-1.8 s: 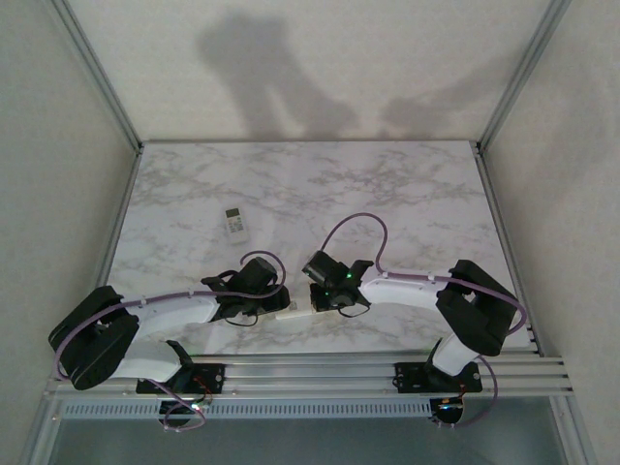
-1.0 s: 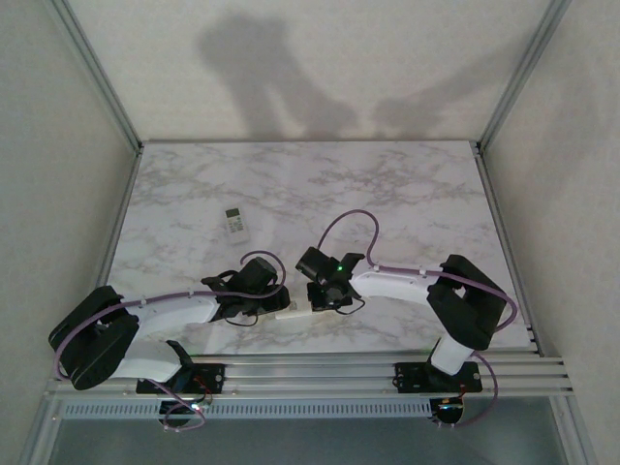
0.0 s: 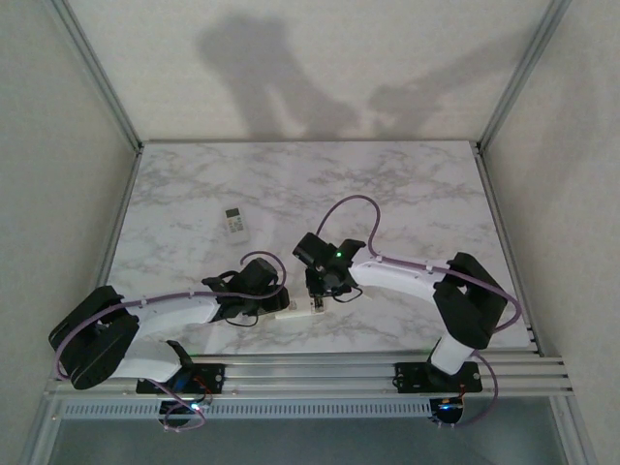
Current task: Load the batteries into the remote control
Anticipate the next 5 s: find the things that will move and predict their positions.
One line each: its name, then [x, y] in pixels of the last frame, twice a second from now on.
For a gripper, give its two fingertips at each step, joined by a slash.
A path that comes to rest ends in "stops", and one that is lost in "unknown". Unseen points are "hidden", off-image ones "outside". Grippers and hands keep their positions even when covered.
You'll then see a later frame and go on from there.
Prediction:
robot's left gripper: [268, 303]/[284, 299] [268, 304]/[284, 299] [269, 303]/[285, 299] [270, 303]/[286, 299] [271, 303]/[287, 299] [275, 303]/[290, 299] [274, 303]/[297, 299] [264, 282]/[295, 277] [262, 266]/[293, 272] [302, 209]/[326, 245] [335, 207]/[345, 240]
robot's right gripper: [316, 289]/[326, 288] [316, 291]/[321, 291] [318, 295]/[322, 295] [319, 297]/[322, 297] [320, 299]/[321, 299] [319, 300]/[321, 299] [329, 282]/[339, 281] [363, 282]/[374, 284] [357, 275]/[358, 275] [335, 217]/[335, 217] [332, 227]/[332, 227]

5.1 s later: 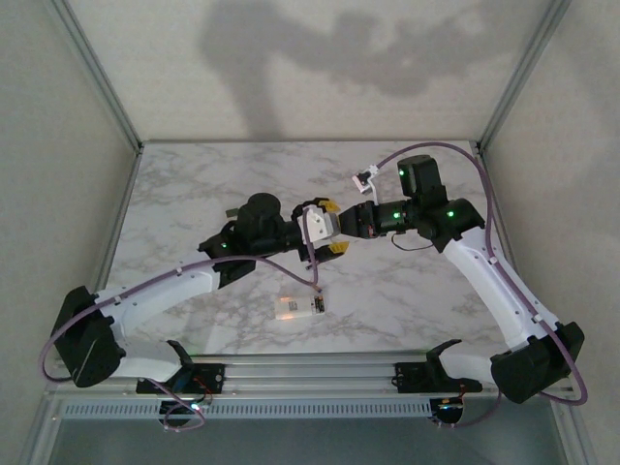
white battery cover: hidden hidden hidden hidden hidden [356, 281] [356, 281] [355, 283] [345, 287] [332, 294] [323, 303]
robot's left gripper: [339, 211]/[347, 241] [340, 219]/[345, 241] [355, 250]/[362, 266] [349, 275]/[355, 291] [349, 265]/[358, 292] [306, 224]/[334, 246] [261, 279]/[289, 274] [263, 300]/[287, 292] [262, 302]/[286, 294] [260, 299]/[285, 291] [259, 298]/[284, 290]
robot's right gripper: [332, 228]/[332, 228] [333, 227]/[338, 228] [407, 217]/[421, 227] [410, 227]/[426, 238] [409, 227]/[428, 238] [366, 261]/[388, 237] [364, 291]/[362, 258] [361, 293]/[354, 265] [361, 293]/[356, 276] [335, 300]/[333, 281] [327, 315]/[326, 297]

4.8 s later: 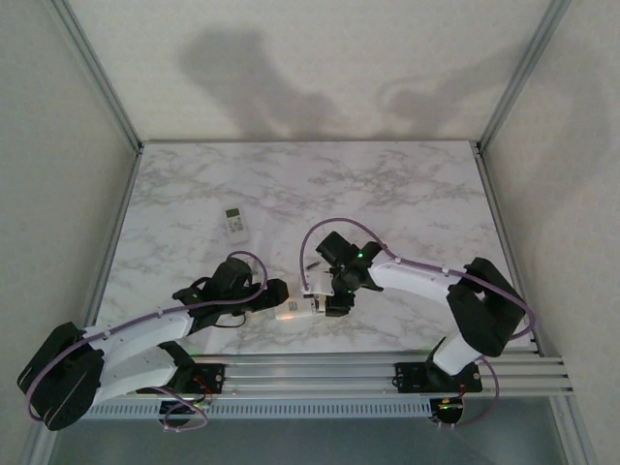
robot's left gripper: [259, 298]/[284, 290] [258, 299]/[284, 291] [258, 299]/[283, 291] [257, 300]/[283, 293] [264, 310]/[284, 305] [272, 310]/[287, 307] stops
robot's right gripper: [328, 310]/[327, 291] [323, 313]/[323, 295] [320, 317]/[319, 296] [315, 312]/[318, 287] [325, 287]/[343, 285] [325, 298]/[339, 301] [320, 302]/[333, 304] [318, 301]/[330, 303] [316, 303]/[325, 304] stops

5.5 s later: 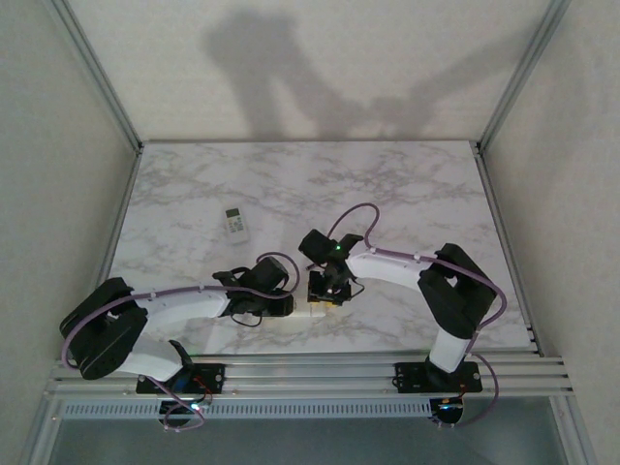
robot's left gripper: [275, 305]/[287, 305] [275, 303]/[288, 304] [276, 303]/[289, 303] [276, 303]/[289, 303] [277, 302]/[290, 302] [278, 301]/[291, 301] [279, 301]/[292, 301] [279, 301]/[292, 301] [267, 285]/[291, 285] [248, 279]/[274, 272] [241, 285]/[265, 272]
robot's right gripper: [314, 301]/[326, 303] [314, 298]/[326, 299] [317, 303]/[325, 304] [321, 302]/[331, 303] [316, 303]/[329, 304] [318, 306]/[331, 307] [317, 306]/[328, 307] [313, 306]/[325, 308] [309, 294]/[335, 281] [310, 325]/[328, 298] [309, 321]/[316, 309]

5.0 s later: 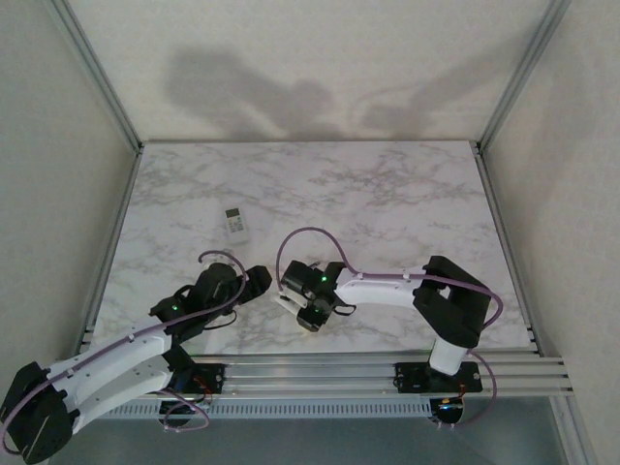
white remote with orange backlit screen: [299, 303] [288, 289] [283, 286] [332, 246] [350, 252] [354, 246] [354, 246] [356, 246] [361, 247] [371, 248] [375, 249]
white remote with gray screen: [235, 225] [235, 225] [235, 225] [235, 225] [235, 225] [235, 225] hidden hidden [235, 223] [234, 219] [254, 199]
robot's left gripper: [241, 285]/[265, 272] [269, 278]/[279, 269] [278, 266]/[282, 264] [331, 228]/[336, 227] [348, 234]/[353, 234] [343, 232]/[362, 232] [301, 179]/[335, 175] [229, 241]/[264, 234] [213, 239]/[245, 224] [216, 219]/[246, 207] [228, 217]/[243, 213]
robot's right gripper: [309, 321]/[316, 309] [287, 302]/[297, 292] [280, 303]/[298, 288] [366, 219]/[398, 223] [388, 234]/[421, 246] [390, 242]/[422, 254] [363, 250]/[396, 253] [339, 247]/[369, 239] [362, 244]/[392, 245] [361, 216]/[393, 224] [367, 227]/[400, 235]

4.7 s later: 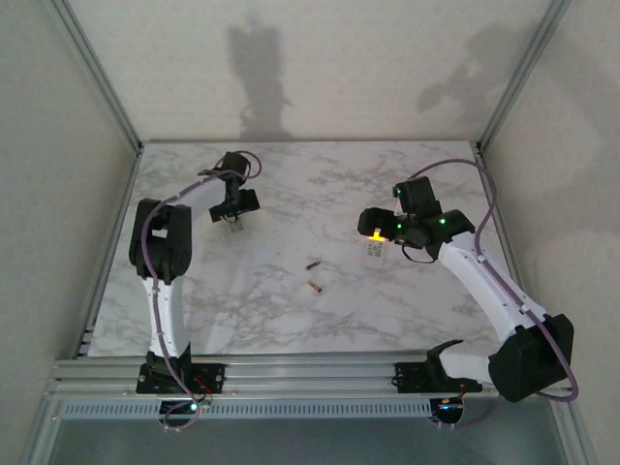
white remote with gray screen: [233, 217] [268, 187] [303, 157] [319, 153] [336, 148] [334, 163] [322, 170] [320, 161] [316, 153] [284, 161] [263, 204]
white battery cover: hidden hidden hidden hidden hidden hidden [330, 188] [334, 181] [332, 172] [325, 195] [319, 215]
robot's left gripper: [223, 215]/[249, 207] [230, 217]/[245, 213] [299, 137]/[308, 131] [325, 122]/[326, 114] [307, 128]/[322, 115] [316, 159]/[328, 152] [324, 163]/[328, 162] [317, 149]/[320, 148] [312, 142]/[314, 141] [278, 153]/[279, 150] [240, 177]/[241, 174]
robot's right gripper: [365, 224]/[398, 233] [366, 223]/[399, 232] [325, 167]/[342, 176] [315, 145]/[317, 155] [320, 154]/[332, 156] [324, 187]/[342, 176] [313, 186]/[346, 175] [337, 161]/[349, 180] [327, 161]/[332, 171] [323, 187]/[326, 192] [309, 202]/[310, 203]

